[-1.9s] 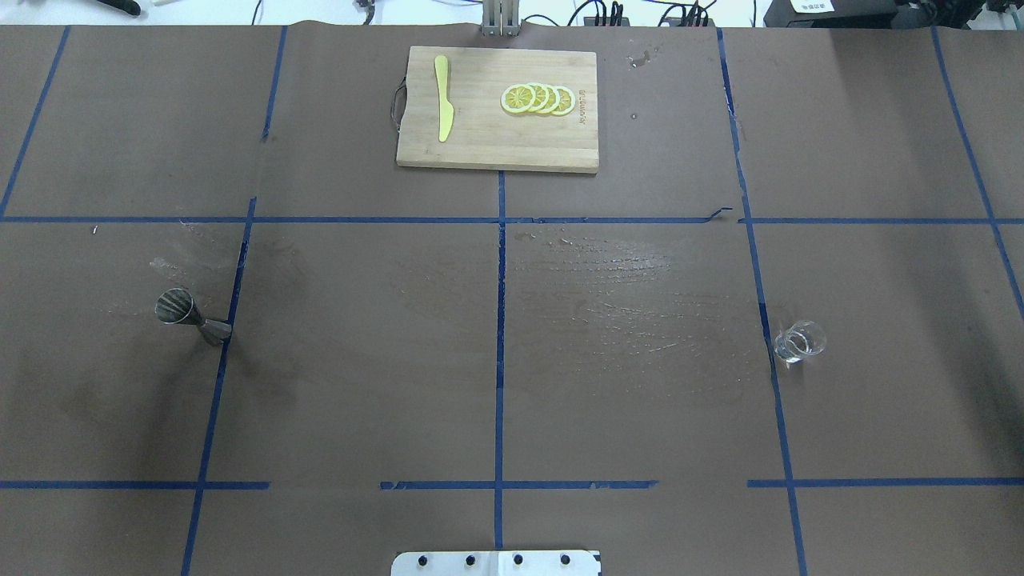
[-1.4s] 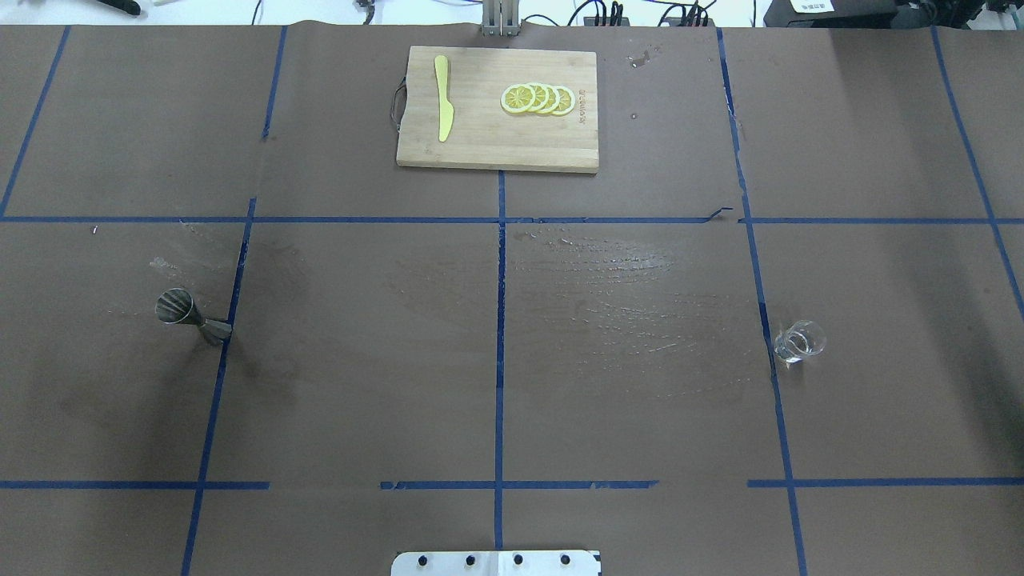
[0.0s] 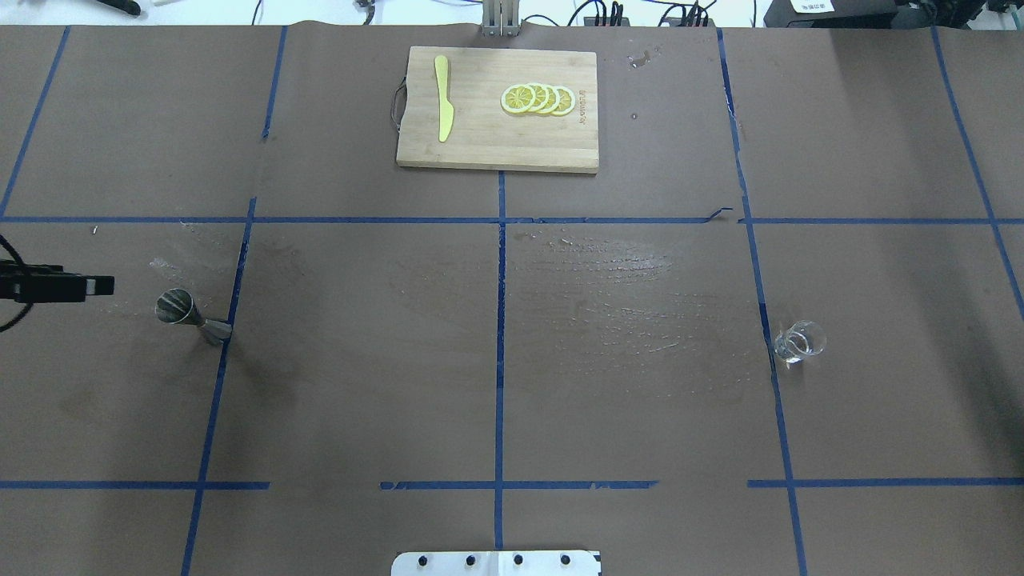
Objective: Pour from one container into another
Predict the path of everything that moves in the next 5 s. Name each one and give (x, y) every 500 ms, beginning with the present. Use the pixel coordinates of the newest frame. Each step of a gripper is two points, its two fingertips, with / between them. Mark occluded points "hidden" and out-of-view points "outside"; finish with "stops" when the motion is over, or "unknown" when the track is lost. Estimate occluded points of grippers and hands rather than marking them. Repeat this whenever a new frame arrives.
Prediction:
robot's left gripper: (65, 271)/(111, 283) (126, 304)/(182, 308) (137, 318)/(195, 324) (126, 321)/(189, 326) (140, 325)/(202, 328) (152, 321)/(214, 323) (170, 323)/(230, 325) (190, 322)/(249, 324) (181, 309)/(240, 310) (183, 306)/(237, 307) (190, 305)/(234, 305)

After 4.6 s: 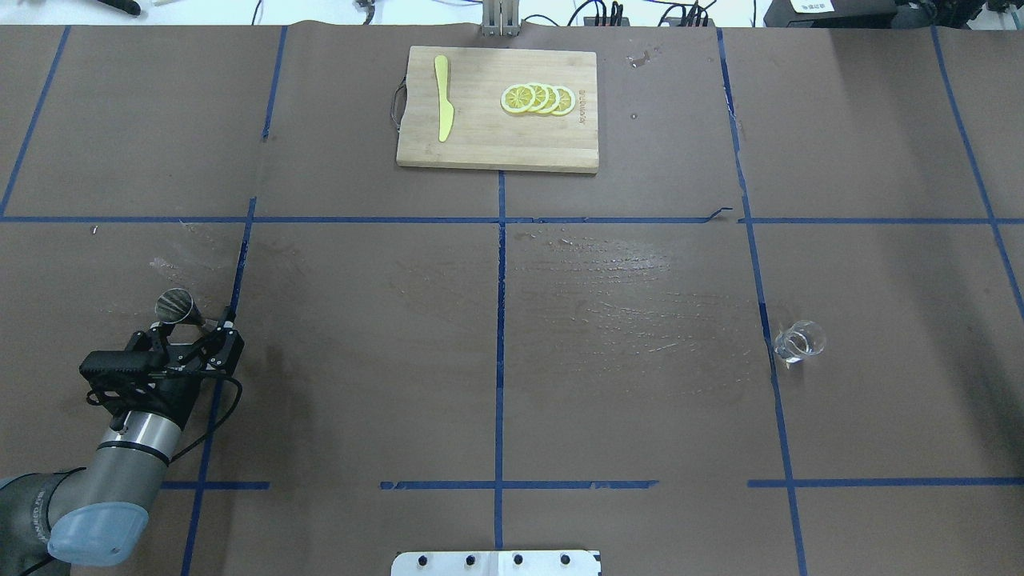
steel jigger: (192, 317) (192, 317) (193, 315) (193, 313) (192, 308) (205, 304) (257, 294) (301, 292) (361, 287) (421, 282) (458, 282)
robot's left gripper: (184, 306)/(236, 306) (190, 304)/(235, 305) (196, 303)/(232, 303) (207, 299)/(221, 299) (207, 294)/(220, 294) (224, 290)/(238, 290) (279, 279)/(293, 281) (348, 277)/(363, 280) (400, 281)/(415, 285) (435, 273)/(449, 280) (464, 273)/(477, 281)
robot's right gripper: outside outside outside outside outside outside outside (969, 233)/(1014, 229) (882, 252)/(925, 247) (847, 265)/(891, 258) (829, 286)/(871, 275)

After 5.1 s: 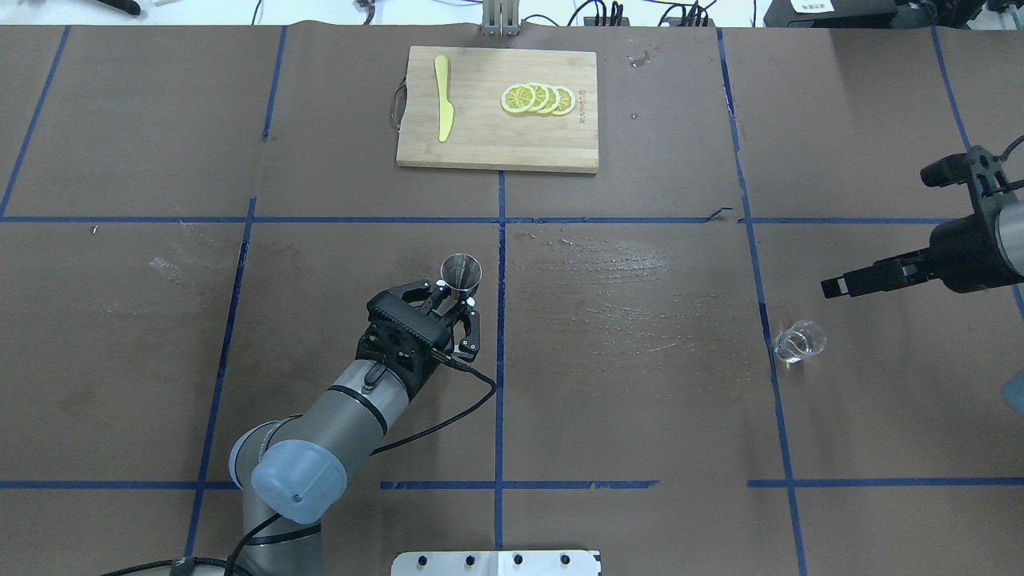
steel jigger: (462, 283) (458, 289) (465, 293) (473, 297) (478, 298) stops
robot's left gripper: (467, 275)/(479, 283) (469, 280)/(481, 288) (476, 282)/(488, 290) (483, 285)/(496, 293) (491, 288)/(503, 295) stops
robot's right gripper: (824, 290)/(866, 278) (809, 298)/(852, 285) (800, 312)/(851, 301) (776, 320)/(834, 314) (782, 322)/(845, 318) (783, 332)/(847, 329) (778, 329)/(841, 328) (777, 331)/(839, 330) (765, 336)/(826, 334) stops

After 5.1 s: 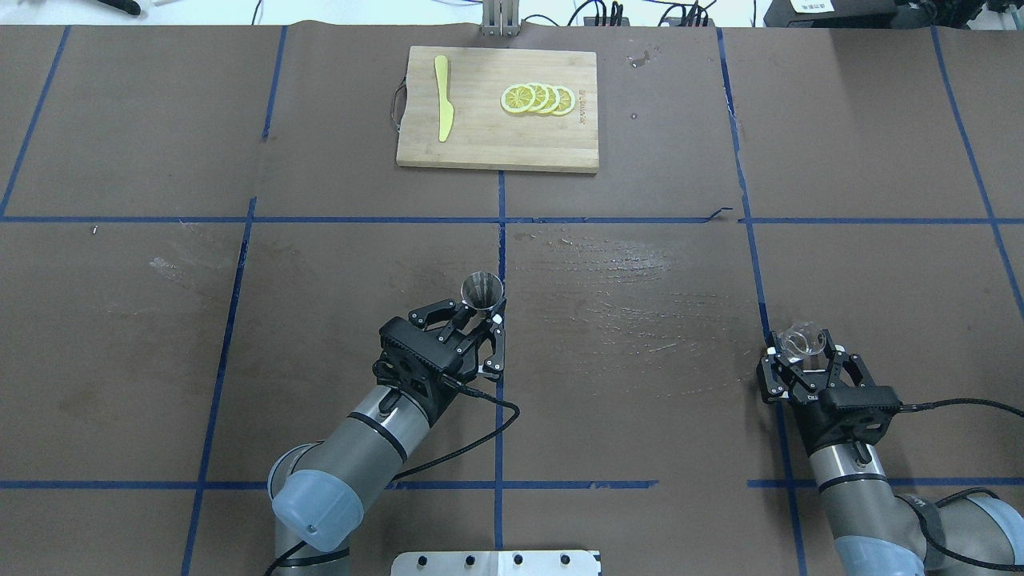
steel jigger: (483, 301) (483, 303) (483, 304) (483, 306) (483, 307) (483, 309) (486, 312) (489, 316) (491, 317) stops
small clear glass cup: (798, 342) (800, 340) (787, 334) (719, 322) (650, 310) (582, 298) (561, 279) (539, 260) (534, 257) (534, 264) (533, 269)
robot's left gripper: (495, 291)/(508, 299) (496, 292)/(508, 300) (495, 293)/(508, 301) (496, 294)/(509, 302) (496, 295)/(509, 303) (492, 297)/(505, 305) (493, 301)/(505, 309) (499, 306)/(511, 314) (501, 309)/(514, 317) stops
robot's right gripper: (772, 334)/(821, 332) (778, 329)/(811, 328) (766, 322)/(799, 321) (701, 306)/(737, 301) (599, 295)/(637, 289) (557, 287)/(597, 278) (539, 261)/(579, 250) (519, 248)/(558, 235) (520, 253)/(558, 237) (523, 263)/(560, 245) (523, 268)/(557, 248)

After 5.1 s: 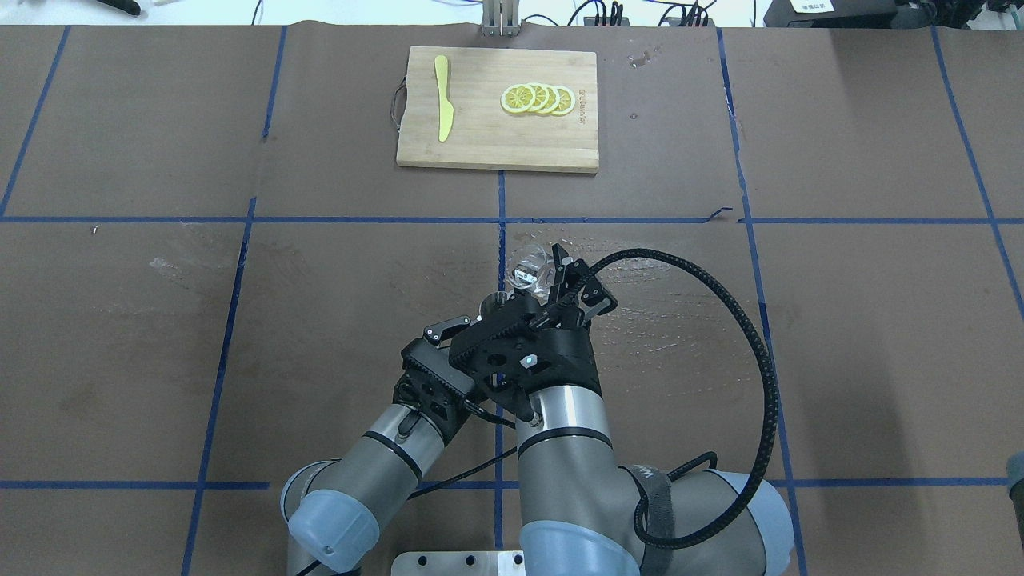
small clear glass cup: (533, 270) (528, 269) (528, 269) (526, 272) (525, 275) (526, 275) (528, 276) (531, 276) (533, 270) (540, 261) (566, 259)
robot's right gripper: (523, 269)/(557, 248) (521, 268)/(553, 245) (526, 269)/(555, 245) (526, 269)/(552, 243) (527, 269)/(550, 241) (533, 270)/(553, 241) (540, 271)/(557, 242) (542, 271)/(556, 241) (542, 263)/(559, 232) (541, 259)/(568, 233) (539, 249)/(582, 232)

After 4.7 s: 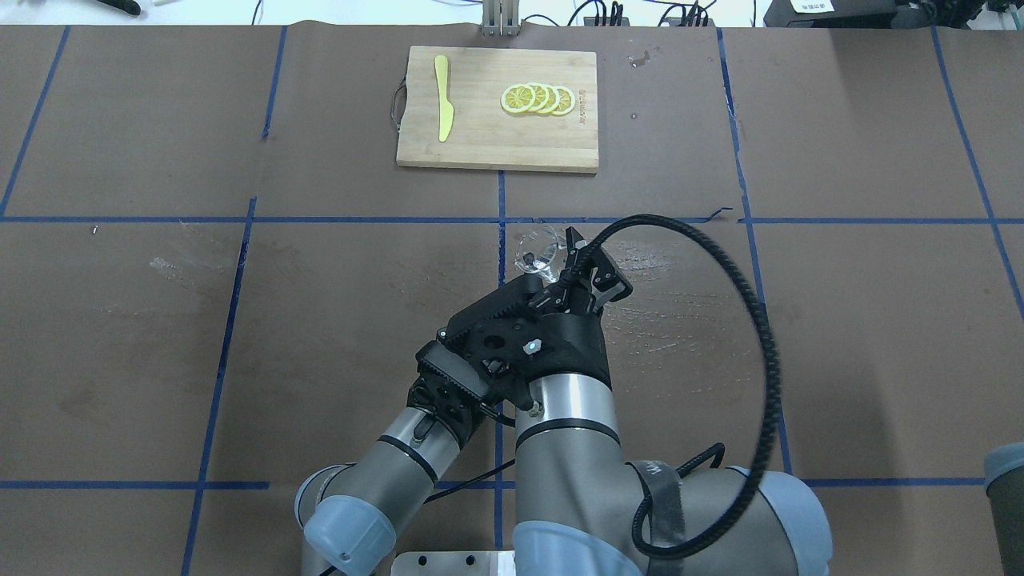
steel jigger: (514, 326) (486, 302) (405, 294) (271, 307) (166, 311) (117, 314) (102, 316) (100, 317) (100, 318) (112, 317) (115, 318)
small clear glass cup: (546, 258) (582, 260) (645, 268) (694, 257) (712, 250) stops
robot's left gripper: (522, 309)/(535, 318) (502, 289)/(516, 297) (422, 281)/(435, 287) (292, 291)/(305, 297) (194, 297)/(206, 301) (133, 299)/(145, 303) (113, 301)/(126, 305) (113, 304)/(125, 307) (117, 305)/(129, 308) (131, 303)/(143, 306) (134, 303)/(146, 306)
robot's right gripper: (537, 255)/(572, 232) (556, 250)/(600, 238) (620, 262)/(661, 253) (672, 251)/(713, 242) (687, 248)/(727, 239) stops

